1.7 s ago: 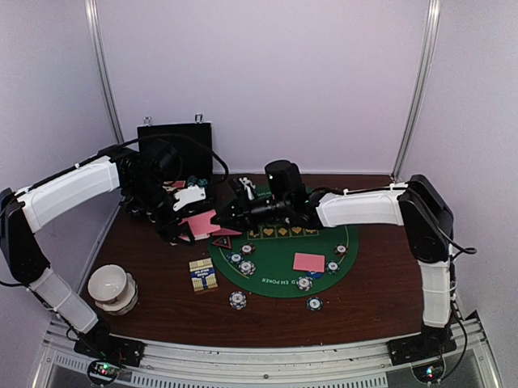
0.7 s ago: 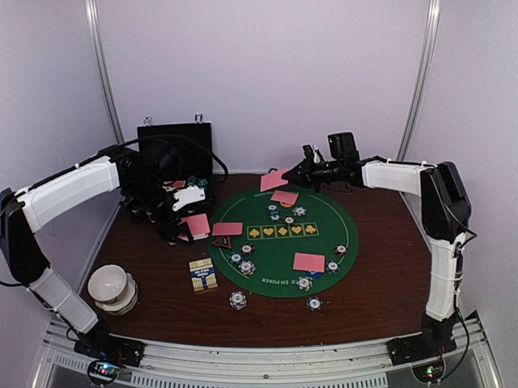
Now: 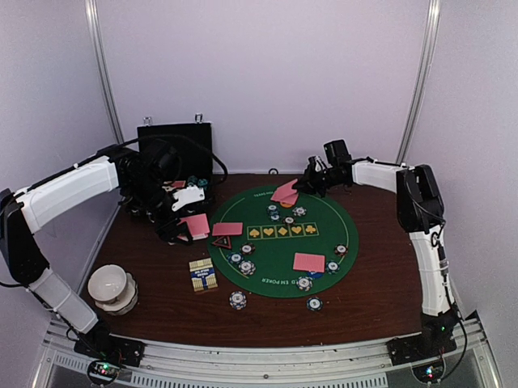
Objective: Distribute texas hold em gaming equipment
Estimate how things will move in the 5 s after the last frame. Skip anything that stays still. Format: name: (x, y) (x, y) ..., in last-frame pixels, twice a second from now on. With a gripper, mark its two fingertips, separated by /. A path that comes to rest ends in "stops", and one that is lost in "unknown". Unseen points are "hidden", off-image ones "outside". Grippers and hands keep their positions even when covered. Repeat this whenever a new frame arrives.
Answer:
red-backed playing card: (194, 225) (193, 225) (193, 226) (193, 226) (193, 226) (193, 226) (193, 226) (199, 227) (211, 228) (222, 228) (260, 241)
robot's right gripper: (294, 187)/(295, 187) (299, 194)/(301, 195) (300, 188)/(310, 196) (283, 188)/(297, 197) (223, 220)/(236, 230) (201, 228)/(214, 239) (189, 224)/(200, 238) (200, 227)/(207, 237) (212, 230)/(215, 235) (225, 222)/(226, 224) (267, 230)/(267, 231)

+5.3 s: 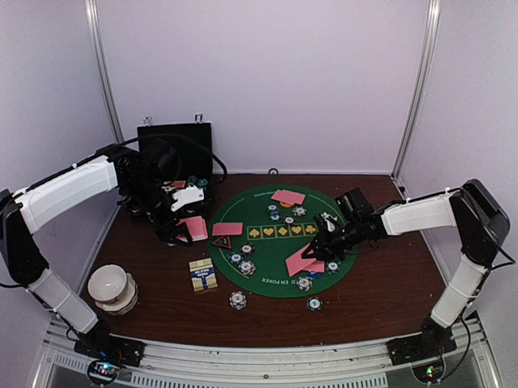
red-backed card with red pips: (189, 227) (189, 227) (189, 227) (190, 227) (190, 226) (190, 225) (190, 225) (190, 225) (193, 224) (200, 222) (209, 219)
robot's right gripper: (302, 257)/(302, 257) (313, 258)/(321, 261) (293, 228)/(319, 232) (249, 236)/(278, 244) (210, 231)/(229, 240) (195, 228)/(210, 239) (188, 226)/(200, 239) (188, 222)/(199, 236) (190, 225)/(200, 238) (203, 220)/(209, 229) (213, 218)/(213, 219)

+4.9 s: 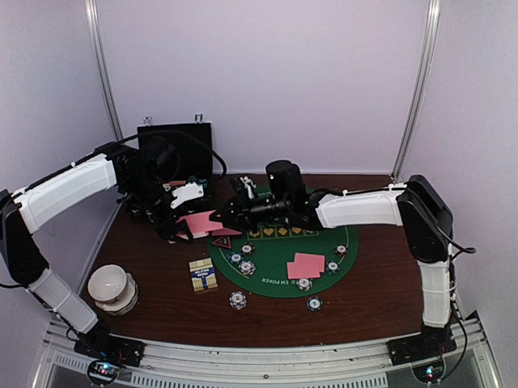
red-backed card with red pips: (204, 221) (222, 213) (250, 208) hidden hidden hidden (261, 230) stops
robot's right gripper: (211, 218)/(213, 221) (231, 207)/(231, 207) (267, 186)/(267, 186) (266, 216)/(266, 216) (260, 226)/(260, 226) (262, 244)/(265, 225) (265, 204)/(289, 182) (250, 198)/(275, 203) (209, 215)/(228, 232) (196, 216)/(212, 234) (185, 221)/(200, 239)

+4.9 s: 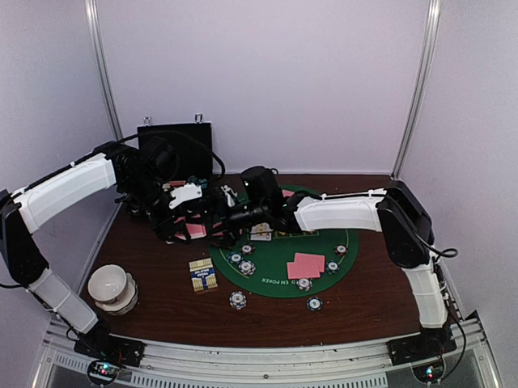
red-backed card with black pips: (189, 225) (194, 224) (199, 223) (201, 222) (224, 209) (274, 199) hidden hidden (271, 238) stops
robot's right gripper: (186, 221)/(201, 239) (186, 223)/(198, 239) (201, 219)/(209, 231) (205, 217)/(208, 222) (228, 209)/(228, 209) (278, 198)/(278, 198) (273, 220)/(273, 220) (269, 241)/(271, 231) (269, 243)/(281, 213) (244, 209)/(273, 201) (208, 213)/(229, 230)

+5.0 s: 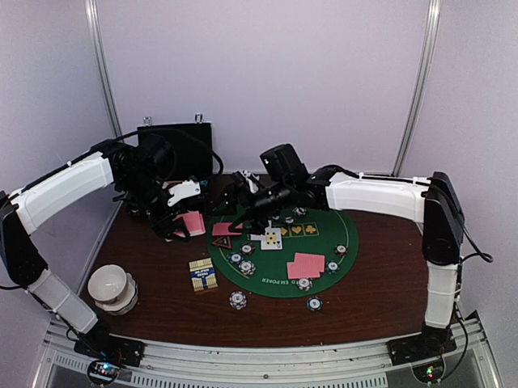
red-backed card with black pips: (187, 222) (188, 220) (188, 220) (193, 219) (201, 217) (234, 200) (265, 214) hidden hidden hidden hidden
robot's right gripper: (208, 213)/(229, 230) (197, 222)/(214, 241) (186, 214)/(199, 235) (191, 218)/(199, 233) (205, 214)/(208, 219) (237, 198)/(237, 198) (278, 205)/(278, 205) (278, 232)/(278, 232) (279, 250)/(283, 232) (279, 250)/(285, 231) (286, 245)/(293, 226)

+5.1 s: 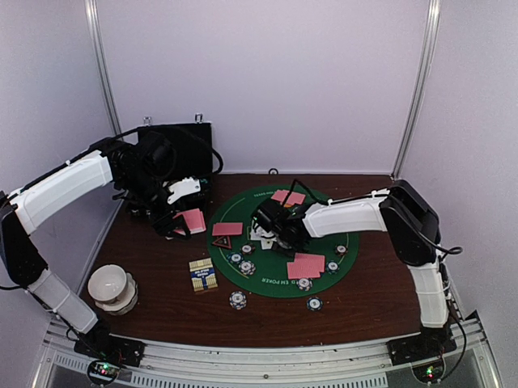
red-backed playing card: (188, 220) (188, 220) (188, 220) (188, 219) (188, 218) (189, 218) (196, 217) (201, 216) (223, 207) (257, 213) (293, 222)
robot's right gripper: (285, 246)/(293, 225) (268, 214)/(295, 195) (224, 209)/(248, 218) (198, 214)/(216, 232) (188, 214)/(203, 232) (180, 217)/(192, 232) (192, 213)/(200, 226) (203, 211)/(207, 217) (223, 203)/(223, 203) (302, 195)/(302, 195) (317, 220)/(317, 220)

